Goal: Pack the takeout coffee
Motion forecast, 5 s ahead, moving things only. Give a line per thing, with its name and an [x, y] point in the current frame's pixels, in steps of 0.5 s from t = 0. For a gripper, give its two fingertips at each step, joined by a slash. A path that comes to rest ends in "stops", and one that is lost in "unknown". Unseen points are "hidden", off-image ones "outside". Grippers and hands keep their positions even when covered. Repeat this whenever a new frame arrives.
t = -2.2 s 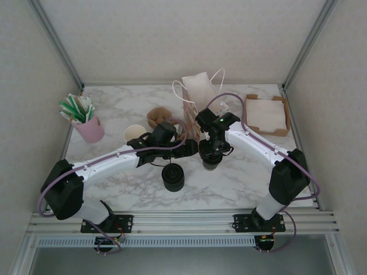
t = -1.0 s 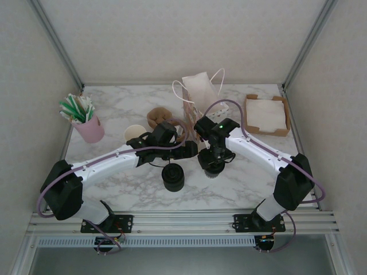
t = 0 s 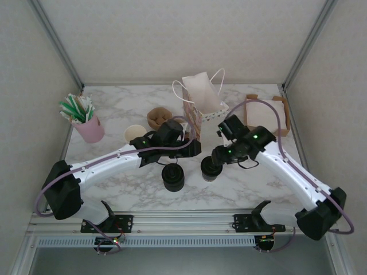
robot's left gripper: [194, 149]/[200, 148] [202, 154]/[206, 154] [203, 155]/[207, 155] [202, 156]/[206, 156] [200, 157]/[205, 156] [201, 157]/[206, 157] [200, 158]/[206, 158] [200, 158]/[205, 158] [194, 154]/[206, 153] [175, 141]/[192, 140] [160, 145]/[176, 144]
robot's right gripper: [217, 160]/[228, 158] [225, 167]/[229, 168] [222, 167]/[226, 168] [220, 163]/[224, 164] [219, 158]/[223, 159] [220, 157]/[226, 158] [220, 160]/[225, 161] [221, 160]/[227, 162] [223, 154]/[233, 156] [227, 151]/[244, 155] [229, 155]/[247, 161]

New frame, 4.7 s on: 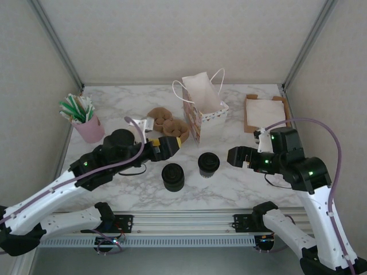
paper bag with white handles: [205, 111] [205, 111] [205, 111] [205, 111] [212, 113] [218, 115] [231, 128] [235, 131] [238, 132] stops
robot's left gripper: [164, 141]/[179, 140] [162, 139]/[180, 138] [151, 115]/[169, 111] [150, 112]/[166, 107] [149, 114]/[165, 108] [152, 115]/[167, 110] [160, 120]/[175, 115] [166, 123]/[181, 119] [168, 124]/[183, 120] [161, 118]/[179, 113] [134, 107]/[151, 99]
robot's right gripper: [228, 156]/[246, 161] [230, 143]/[250, 150] [221, 105]/[242, 107] [214, 90]/[229, 90] [220, 94]/[224, 94] [235, 100]/[235, 100] [246, 117]/[246, 117] [252, 121]/[253, 121] [250, 121]/[261, 121] [251, 116]/[276, 120] [244, 109]/[266, 117]

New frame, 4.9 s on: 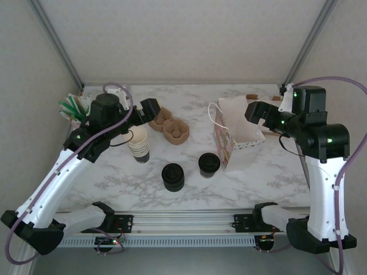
robot's left gripper: [139, 110]/[157, 103] [125, 100]/[139, 89] [134, 97]/[145, 84] [144, 96]/[155, 84] [161, 104]/[172, 94] [172, 101]/[184, 92] [161, 88]/[173, 77] [134, 96]/[144, 85] [135, 116]/[140, 111] [136, 124]/[140, 120] [137, 124]/[140, 120]
robot's right gripper: [250, 111]/[273, 119] [200, 107]/[223, 106] [164, 116]/[187, 109] [165, 118]/[186, 110] [166, 122]/[186, 114] [167, 128]/[185, 121] [169, 128]/[181, 123] [170, 125]/[181, 121] [171, 123]/[181, 120] [170, 125]/[178, 122] [169, 127]/[177, 124]

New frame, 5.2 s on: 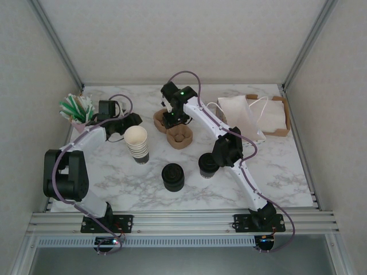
robot's left gripper: [137, 124]/[141, 121] [139, 125]/[143, 122] [141, 126]/[145, 122] [142, 126]/[146, 121] [143, 128]/[147, 124] [145, 128]/[149, 124] [145, 128]/[149, 123] [145, 127]/[151, 121] [148, 127]/[154, 121] stops

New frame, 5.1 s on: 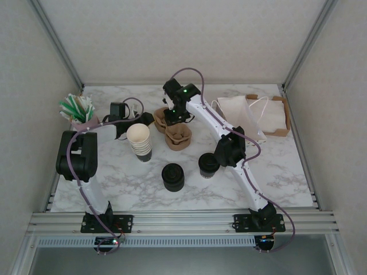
brown pulp cup carrier: [173, 125] [174, 118] [174, 112] [173, 108] [179, 105] [190, 102] [200, 100] [227, 106] [240, 110] stops
robot's left gripper: [149, 127]/[155, 120] [147, 123]/[154, 115] [141, 111]/[151, 101] [131, 103]/[142, 91] [122, 95]/[134, 84] [121, 97]/[133, 85] [141, 102]/[154, 92] [181, 111]/[194, 106] [196, 116]/[207, 114] [202, 118]/[211, 116] [204, 117]/[213, 115]
robot's right gripper: [171, 124]/[175, 123] [172, 117]/[176, 116] [172, 112]/[176, 110] [170, 108]/[175, 107] [173, 102]/[178, 102] [180, 100]/[185, 99] [197, 100]/[204, 99] [226, 106]/[233, 105] [238, 110]/[246, 110] stops

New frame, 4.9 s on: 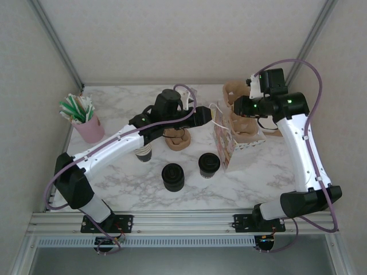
paper bag with white handles: [238, 132] [238, 132] [238, 132] [238, 133] [239, 134] [238, 134] [238, 135] [238, 138] [238, 139] stops
brown pulp cup carrier: [241, 111] [241, 113] [241, 116] [241, 119] [241, 122] [240, 123] [240, 124] [240, 127] [239, 130] [239, 133] [239, 135]
robot's left gripper: [204, 117]/[213, 115] [206, 117]/[214, 115] [207, 117]/[215, 115] [208, 116]/[216, 114] [209, 114]/[216, 112] [210, 114]/[216, 112] [214, 113]/[214, 113] [212, 111]/[212, 111] stops
robot's right gripper: [237, 108]/[243, 109] [238, 111]/[244, 111] [238, 114]/[243, 115] [238, 117]/[244, 117] [237, 120]/[243, 121] [236, 122]/[241, 122] [236, 123]/[241, 123] [236, 125]/[242, 125] [234, 131]/[240, 131] [238, 133]/[243, 132] [233, 135]/[239, 135]

